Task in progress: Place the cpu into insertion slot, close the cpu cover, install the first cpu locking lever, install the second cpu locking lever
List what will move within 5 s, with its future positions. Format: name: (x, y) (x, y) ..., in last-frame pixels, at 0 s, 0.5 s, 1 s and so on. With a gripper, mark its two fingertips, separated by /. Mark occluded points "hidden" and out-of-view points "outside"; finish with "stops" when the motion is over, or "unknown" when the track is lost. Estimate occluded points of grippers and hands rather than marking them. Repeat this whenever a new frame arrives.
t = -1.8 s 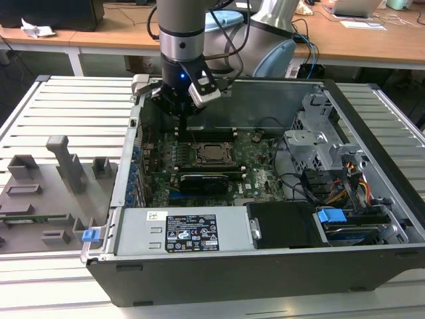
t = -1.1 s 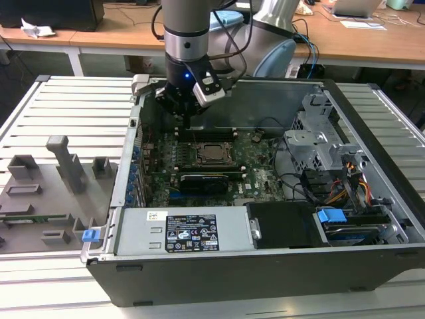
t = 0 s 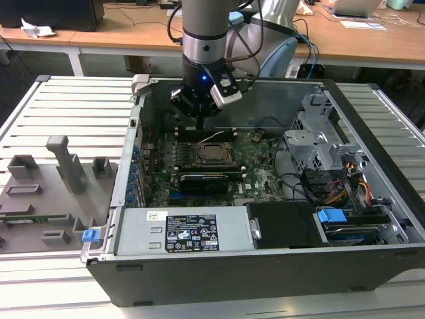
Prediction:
gripper: (200, 130)/(200, 130) (200, 127)/(200, 127) (203, 129)/(202, 129) (203, 131)/(203, 131) (203, 133)/(203, 133) (207, 134)/(207, 134) (209, 136)/(209, 136) (210, 136)/(210, 136) stops

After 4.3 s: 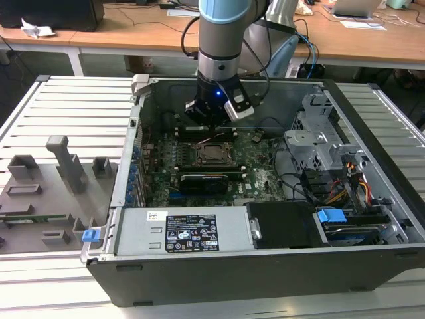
gripper: (211, 137)/(210, 137) (212, 137)/(212, 137) (214, 138)/(214, 138) (216, 138)/(215, 138) (218, 139)/(217, 139) (219, 139)/(219, 139) (220, 140)/(220, 140) stops

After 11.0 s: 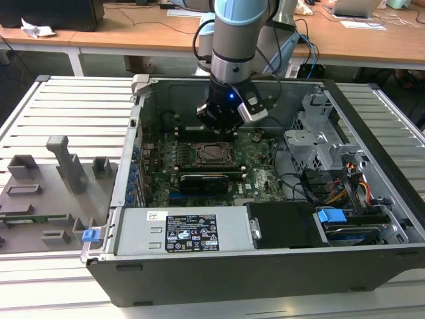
gripper: (221, 141)/(221, 141) (222, 142)/(221, 142) (222, 140)/(222, 140) (222, 138)/(222, 138) (223, 141)/(222, 141) (223, 143)/(223, 143) (224, 142)/(223, 142) (224, 143)/(224, 143) (225, 148)/(224, 148) (225, 151)/(225, 151) (224, 153)/(224, 153)

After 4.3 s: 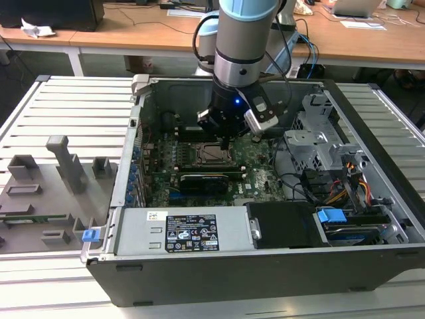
gripper: (225, 150)/(225, 150) (225, 152)/(224, 152) (224, 155)/(224, 155) (224, 157)/(224, 157) (224, 158)/(224, 158) (221, 158)/(221, 158) (210, 159)/(210, 159) (206, 160)/(206, 160) (204, 159)/(203, 159) (203, 162)/(203, 162) (201, 163)/(200, 163)

